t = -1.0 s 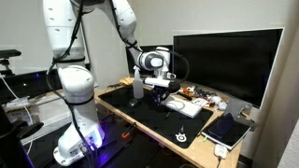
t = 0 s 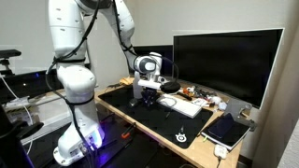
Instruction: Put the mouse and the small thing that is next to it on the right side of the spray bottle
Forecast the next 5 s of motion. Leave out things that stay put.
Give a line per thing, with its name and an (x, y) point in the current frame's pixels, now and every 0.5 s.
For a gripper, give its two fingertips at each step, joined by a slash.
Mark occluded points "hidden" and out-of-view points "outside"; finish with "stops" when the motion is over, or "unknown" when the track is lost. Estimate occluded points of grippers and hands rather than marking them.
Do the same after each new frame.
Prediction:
small dark stick-shaped item: (149, 105) (143, 106) stops
gripper: (150, 106)/(148, 106) (142, 107)/(140, 106) (141, 108)/(139, 107) (140, 109)/(138, 109) (141, 110)/(139, 109) (143, 110)/(137, 108) (145, 109)/(136, 106) (146, 107)/(136, 104) (149, 102)/(138, 100) (149, 99)/(139, 97) (150, 93)/(139, 91)

